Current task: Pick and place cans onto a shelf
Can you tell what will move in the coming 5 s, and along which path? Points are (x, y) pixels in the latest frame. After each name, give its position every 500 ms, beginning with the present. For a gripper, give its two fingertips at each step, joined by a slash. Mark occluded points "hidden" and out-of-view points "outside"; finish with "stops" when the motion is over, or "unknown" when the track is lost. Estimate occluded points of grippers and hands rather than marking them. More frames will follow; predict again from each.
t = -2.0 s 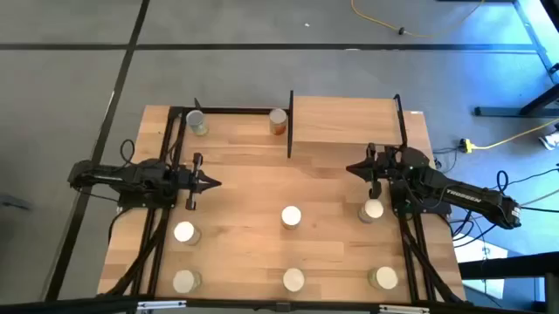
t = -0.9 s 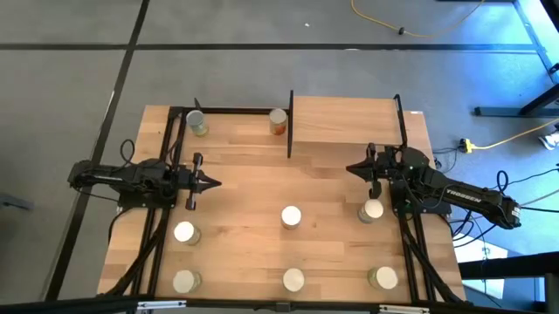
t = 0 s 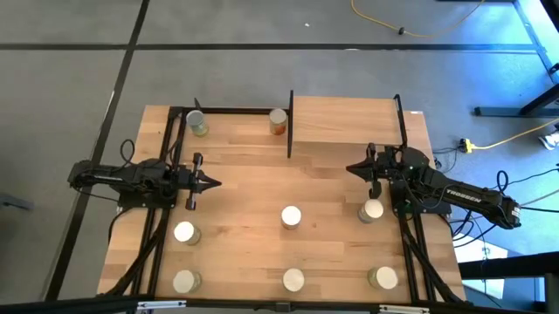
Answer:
robot's left gripper: (222, 185)/(222, 185) (222, 185)/(222, 185) (217, 163)/(217, 163) (210, 151)/(210, 151) (199, 166)/(199, 166) stops
robot's right gripper: (346, 169)/(346, 168) (348, 163)/(348, 163) (363, 151)/(363, 151) (369, 141)/(369, 141) (370, 164)/(370, 164) (373, 175)/(373, 171) (374, 189)/(373, 184) (372, 203)/(371, 198) (376, 203)/(375, 198) (370, 201)/(369, 196) (366, 201)/(365, 195)

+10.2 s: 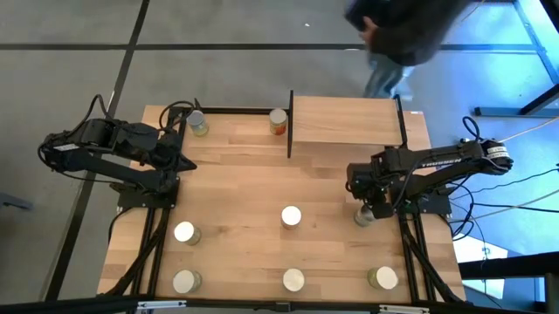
can with blue and yellow label: (366, 215) (366, 214) (365, 213) (362, 209) (363, 202) (362, 178) (364, 147) (365, 133) (363, 130) stops
robot's right gripper: (368, 205)/(366, 201) (366, 200)/(366, 200) (365, 200)/(365, 200) (363, 200)/(363, 200) (367, 193)/(367, 193) (371, 172)/(371, 172) (375, 137)/(375, 137) (377, 119)/(377, 119) (374, 114)/(374, 113) (373, 111)/(376, 108) (362, 121)/(362, 119)

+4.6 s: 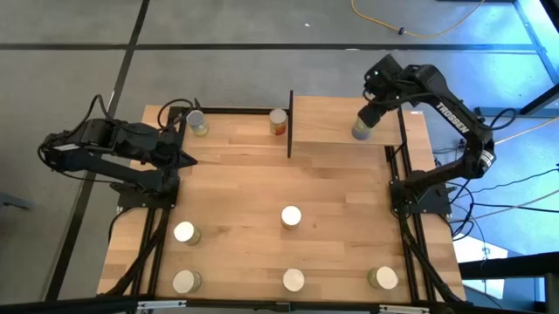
robot's right gripper: (372, 107)/(377, 103) (361, 125)/(361, 125) (353, 142)/(353, 142) (361, 127)/(361, 127) (372, 115)/(372, 115) (356, 121)/(356, 121) (366, 111)/(366, 111) (373, 105)/(373, 105) (374, 99)/(374, 99) (381, 119)/(381, 119) (385, 111)/(385, 111)

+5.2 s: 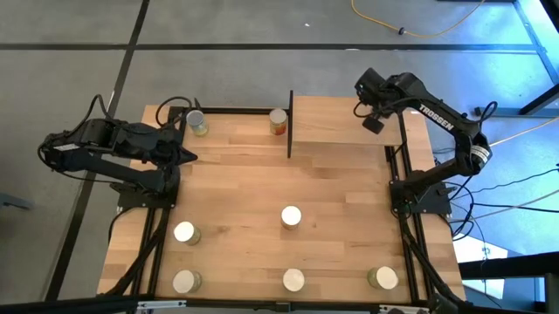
robot's left gripper: (199, 158)/(199, 158) (199, 158)/(199, 158) (199, 158)/(199, 158) (203, 168)/(203, 168) (220, 188)/(220, 188) (226, 200)/(226, 200) stops
robot's right gripper: (384, 108)/(384, 108) (382, 111)/(382, 111) (370, 138)/(370, 138) (383, 181)/(383, 181) (401, 227)/(401, 227) (394, 244)/(393, 241) (395, 260)/(393, 256) (387, 262)/(385, 258) (386, 269)/(384, 265) stops

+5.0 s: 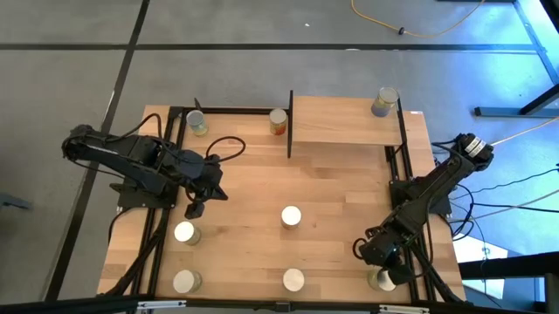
can with green label: (383, 279) (381, 279) (378, 278) (373, 268) (364, 242) (355, 216) (353, 205) (352, 204) (351, 202) (348, 195) (348, 195)
robot's left gripper: (228, 199)/(228, 199) (228, 199)/(228, 199) (228, 199)/(228, 199) (228, 199)/(228, 199) (228, 199)/(228, 199) (228, 198)/(228, 198) (228, 198)/(228, 198) (228, 198)/(228, 198) (228, 198)/(228, 198) (228, 198)/(228, 198) (243, 174)/(243, 174)
robot's right gripper: (383, 269)/(381, 265) (380, 266)/(380, 266) (374, 260)/(374, 260) (374, 257)/(374, 257) (371, 235)/(371, 235) (357, 208)/(357, 208) (356, 198)/(356, 198) (355, 198)/(355, 198) (353, 198)/(353, 196) (342, 186)/(342, 185) (348, 170)/(348, 170)

